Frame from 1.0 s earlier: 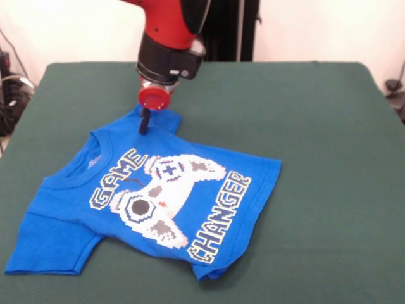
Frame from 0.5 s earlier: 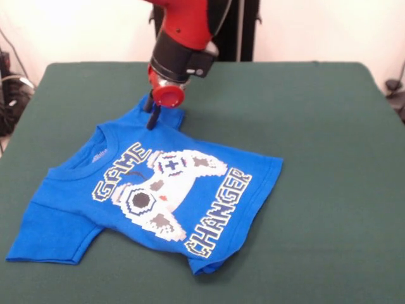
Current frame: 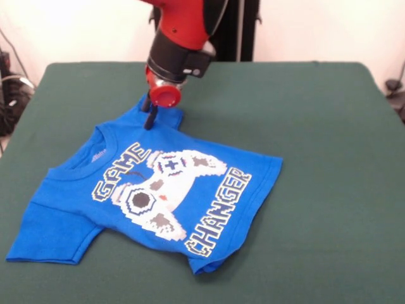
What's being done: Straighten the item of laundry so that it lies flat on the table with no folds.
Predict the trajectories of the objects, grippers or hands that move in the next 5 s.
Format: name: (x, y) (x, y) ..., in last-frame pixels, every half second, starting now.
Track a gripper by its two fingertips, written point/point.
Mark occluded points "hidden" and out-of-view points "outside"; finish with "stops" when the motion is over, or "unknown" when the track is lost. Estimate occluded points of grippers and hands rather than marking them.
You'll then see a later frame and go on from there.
blue printed t-shirt: (148, 189) (148, 189) (148, 186) (146, 180) (137, 168) (131, 161) stops
gripper: (146, 126)/(145, 113) (146, 126)/(145, 113) (146, 124)/(142, 110) (142, 119)/(137, 105) (127, 114)/(122, 100) (113, 105)/(108, 90) (105, 106)/(100, 92) (104, 105)/(102, 91) (108, 105)/(109, 90) (121, 108)/(123, 93) (115, 97)/(117, 79)

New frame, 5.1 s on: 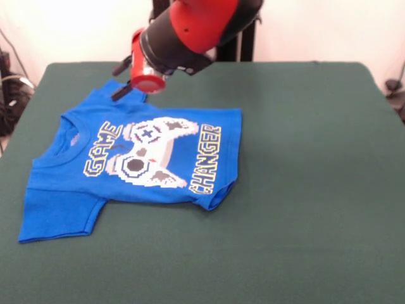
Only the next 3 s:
gripper: (113, 94)/(114, 76) (116, 117)/(118, 98) (146, 148)/(146, 128) (174, 177)/(173, 156) (190, 211)/(187, 187) (197, 228)/(194, 201) (201, 244)/(197, 216)

